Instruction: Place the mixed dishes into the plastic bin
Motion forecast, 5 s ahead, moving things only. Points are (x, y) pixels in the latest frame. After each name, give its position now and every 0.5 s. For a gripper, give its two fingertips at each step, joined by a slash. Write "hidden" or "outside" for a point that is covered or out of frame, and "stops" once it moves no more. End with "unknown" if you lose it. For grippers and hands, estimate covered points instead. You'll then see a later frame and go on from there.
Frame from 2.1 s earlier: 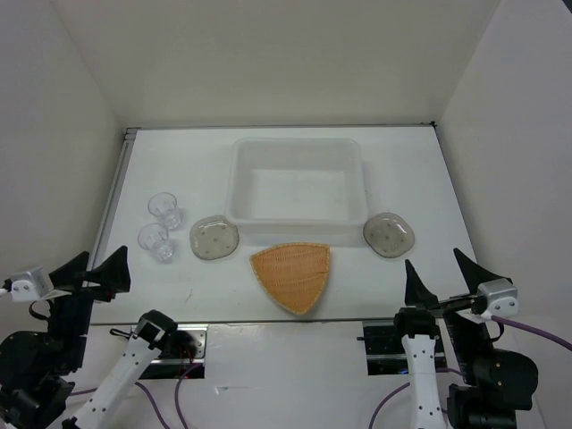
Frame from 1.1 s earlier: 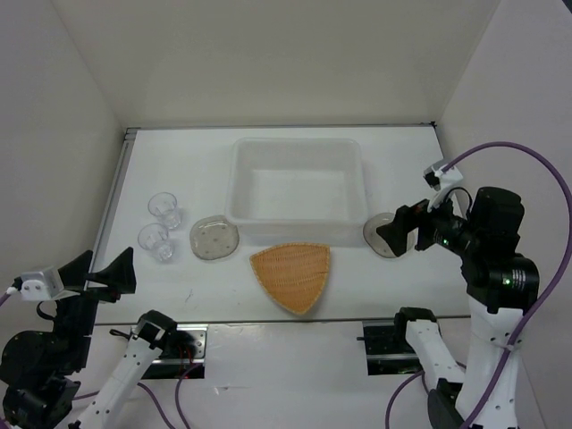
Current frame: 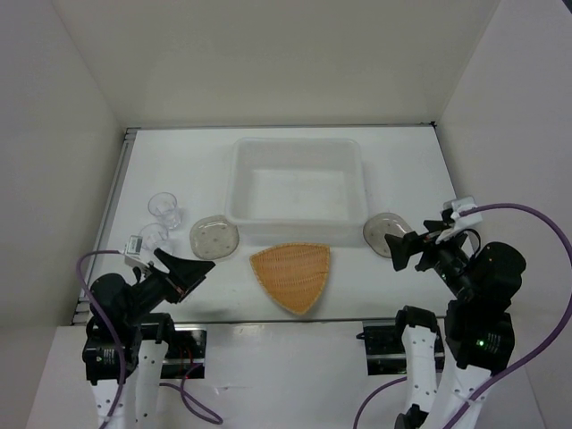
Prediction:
triangular wicker tray: (292, 274) (292, 274) (292, 274) (292, 274) (292, 274) (293, 273) (296, 271) (296, 271) (308, 273) (319, 278) (309, 278)
robot's left gripper: (204, 273)/(213, 261) (172, 260)/(198, 251) (215, 275)/(235, 272) (227, 274)/(246, 268) (262, 294)/(287, 291) (268, 298)/(292, 291) (271, 297)/(293, 286) (277, 305)/(300, 293) (281, 298)/(294, 291) (290, 291)/(290, 291) (272, 280)/(272, 280)
robot's right gripper: (388, 230)/(424, 218) (386, 242)/(427, 227) (388, 240)/(432, 228) (401, 224)/(443, 215) (406, 214)/(441, 206) (401, 217)/(435, 207) (401, 217)/(435, 207) stops

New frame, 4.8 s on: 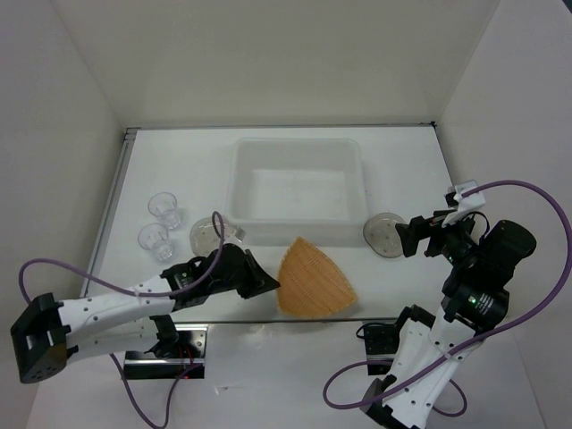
triangular wicker tray: (314, 282) (303, 274) (314, 241) (310, 192) (318, 187) (320, 196) (317, 199) stops
robot's left gripper: (278, 283)/(278, 283) (267, 282)/(267, 282) (273, 246)/(273, 246) (280, 190)/(280, 190) (288, 182)/(288, 182) (289, 193)/(289, 193) (284, 194)/(301, 184) (220, 186)/(242, 170) (205, 251)/(220, 229) (204, 264)/(216, 238) (203, 267)/(215, 241)

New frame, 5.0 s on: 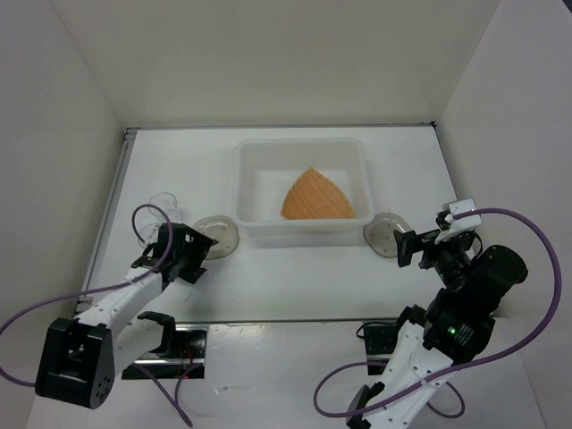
smoky translucent plate: (214, 238) (217, 233) (220, 229) (222, 230) (206, 203) (202, 177) (297, 171) (320, 191) (327, 195) (325, 199) (324, 199)
robot's left gripper: (204, 267)/(215, 241) (207, 257)/(217, 234) (210, 251)/(213, 244) (211, 249)/(211, 249) (198, 233)/(198, 233) (187, 202)/(187, 202) (274, 179)/(274, 179) (298, 198)/(298, 198) (305, 197)/(308, 196) (287, 187)/(313, 181) (230, 198)/(263, 204)
robot's right gripper: (398, 227)/(437, 215) (398, 227)/(437, 215) (398, 227)/(437, 215) (398, 227)/(437, 216) (398, 227)/(437, 216) (398, 227)/(438, 216) (398, 227)/(438, 216) (399, 226)/(440, 216) (399, 227)/(440, 217) (404, 224)/(445, 216) (386, 211)/(414, 209)

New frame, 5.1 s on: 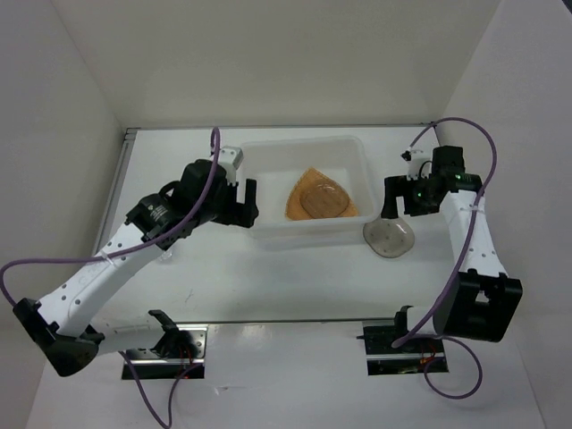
triangular wicker tray: (319, 198) (319, 198) (319, 198) (319, 198) (319, 198) (319, 198) (319, 198) (319, 198) (319, 198) (329, 196) (331, 196)
smoky translucent plate: (389, 235) (389, 235) (389, 235) (393, 232) (410, 227) (405, 201) (355, 171) (322, 173) (318, 184) (330, 191) (333, 192)
translucent white plastic bin: (307, 189) (307, 189) (307, 189) (307, 189) (307, 189) (307, 189) (307, 189) (307, 189) (307, 189) (318, 186) (320, 186)
robot's left gripper: (225, 204)/(258, 211) (223, 225)/(253, 235) (224, 221)/(254, 231) (225, 223)/(255, 233) (224, 222)/(254, 232) (223, 222)/(253, 232) (221, 221)/(252, 230) (184, 216)/(219, 217) (161, 201)/(199, 194) (142, 202)/(181, 189) (142, 213)/(176, 196)
robot's right gripper: (384, 214)/(411, 211) (396, 232)/(422, 227) (400, 237)/(424, 233) (415, 228)/(415, 228) (443, 225)/(443, 225) (429, 185)/(429, 185) (382, 152)/(382, 152) (334, 145)/(334, 145) (336, 175)/(336, 175) (341, 179)/(353, 176) (361, 160)/(364, 159)

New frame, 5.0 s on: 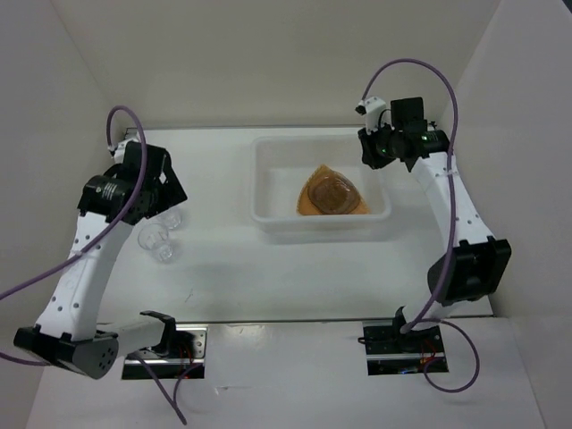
triangular wicker tray: (331, 196) (331, 196) (331, 196) (331, 196) (333, 196) (333, 197) (334, 197) (336, 196) (339, 196) (346, 196) (343, 195)
smoky translucent plate: (335, 196) (335, 196) (335, 196) (337, 197) (339, 198) (340, 198) (340, 198) (342, 198) (345, 198) stops
smoky translucent plate: (333, 192) (333, 192) (333, 193) (336, 195) (339, 197) (340, 198) (340, 197) (342, 197) (345, 197) stops
clear plastic cup: (165, 210) (165, 210) (165, 210) (165, 210) (165, 210) (165, 210) (167, 210) (169, 201) (190, 173) (278, 140) (285, 181)
translucent white plastic bin: (320, 186) (320, 186) (320, 186) (320, 186) (320, 186) (320, 186) (321, 186) (322, 186) (325, 186) (333, 187) (330, 186)
robot's left gripper: (142, 213)/(176, 196) (144, 195)/(175, 178) (145, 200)/(176, 184) (136, 202)/(167, 184) (134, 205)/(164, 186) (149, 210)/(176, 195) (165, 201)/(191, 188) (182, 204)/(199, 197) (188, 147)/(188, 147) (296, 143)/(296, 143) (295, 177)/(295, 177)
robot's right gripper: (361, 160)/(364, 159) (328, 177)/(328, 177) (304, 168)/(304, 168) (312, 173)/(312, 173) (332, 173)/(332, 173) (365, 153)/(378, 147) (384, 197)/(404, 194) (383, 204)/(403, 203) (389, 202)/(410, 201) (406, 198)/(431, 195) (407, 180)/(433, 177)

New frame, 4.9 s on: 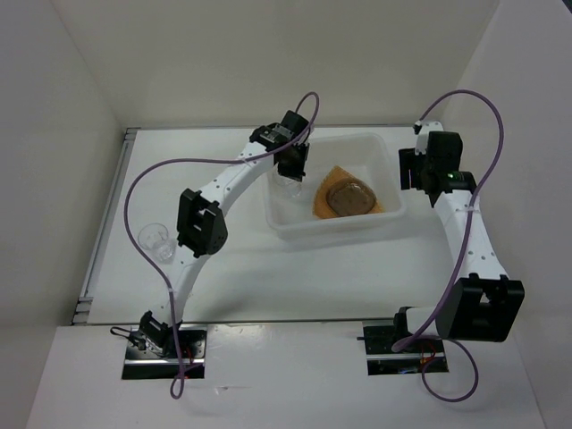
triangular wicker tray: (346, 196) (328, 192) (317, 188) (313, 188) (307, 190) (299, 195) stops
smoky translucent plate: (351, 198) (332, 193) (321, 188) (317, 188) (312, 192) (304, 197) stops
smoky translucent plate: (351, 198) (332, 192) (321, 187) (317, 187) (312, 191) (304, 196) stops
clear plastic cup: (289, 181) (260, 176) (248, 174) (248, 178) (247, 180) (241, 178) stops
clear plastic cup: (156, 242) (156, 242) (156, 242) (156, 242) (156, 242) (156, 242) (156, 242) (156, 242) (160, 242) (172, 209) (180, 150)
translucent white plastic bin: (333, 187) (312, 185) (301, 182) (298, 182) (293, 184) (282, 186) stops
robot's left gripper: (299, 178)/(299, 178) (274, 174)/(275, 174) (257, 171)/(258, 171) (258, 178)/(265, 179) (254, 181)/(270, 182) (241, 178)/(268, 178) (175, 146)/(210, 138) (158, 227)/(188, 215) (167, 235)/(191, 225) (177, 232)/(177, 232) (222, 143)/(222, 143)
robot's right gripper: (406, 178)/(432, 175) (406, 205)/(432, 201) (410, 201)/(419, 199) (381, 169)/(381, 169) (356, 183)/(356, 183) (360, 189)/(360, 189) (391, 209)/(399, 206) (392, 212)/(408, 206) stops

